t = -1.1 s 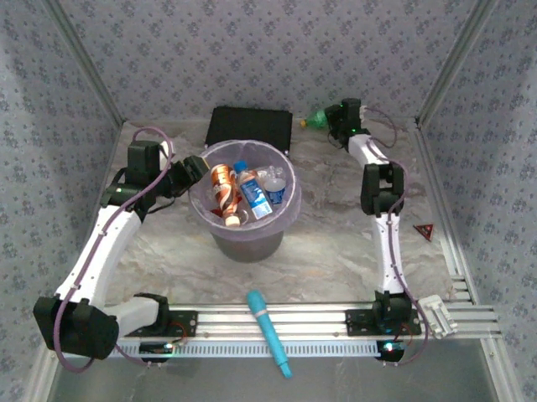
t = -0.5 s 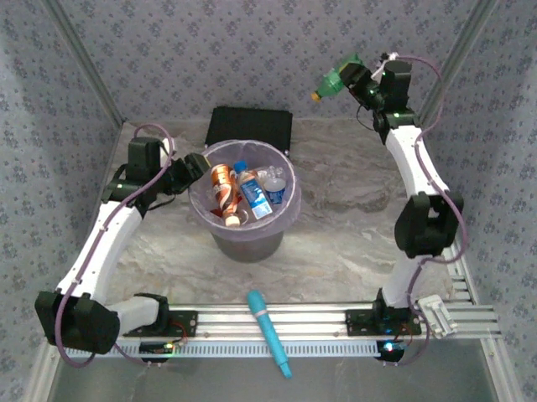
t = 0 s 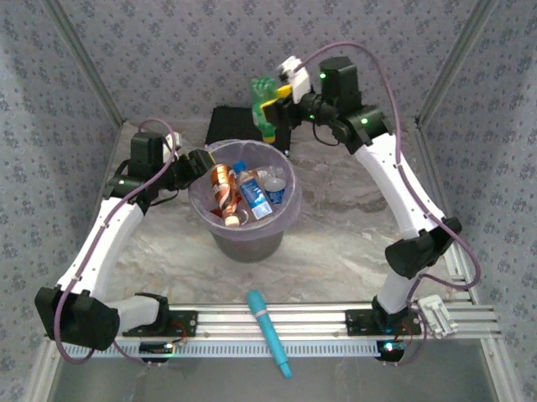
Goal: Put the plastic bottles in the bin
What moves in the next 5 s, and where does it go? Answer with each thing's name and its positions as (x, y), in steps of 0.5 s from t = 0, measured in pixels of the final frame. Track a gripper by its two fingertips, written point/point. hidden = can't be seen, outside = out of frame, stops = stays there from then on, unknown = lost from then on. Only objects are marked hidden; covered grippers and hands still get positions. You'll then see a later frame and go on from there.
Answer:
green plastic bottle with yellow cap: (264, 107) (250, 143) (254, 152) (256, 158) stops
robot's left gripper: (201, 172)/(213, 162) (201, 172)/(213, 162) (200, 171)/(212, 162) (200, 173)/(212, 163) (199, 172)/(211, 162) (189, 157)/(208, 146) (127, 159)/(162, 149) (131, 202)/(161, 193) (141, 199)/(169, 192) (147, 196)/(175, 191) (148, 195)/(177, 191)
robot's right gripper: (264, 106)/(275, 97) (249, 149)/(256, 135) (244, 155)/(254, 132) (240, 134)/(246, 124) (229, 153)/(234, 145) (235, 133)/(250, 117) (315, 127)/(345, 116) (350, 190)/(380, 189) (353, 193)/(383, 191) stops

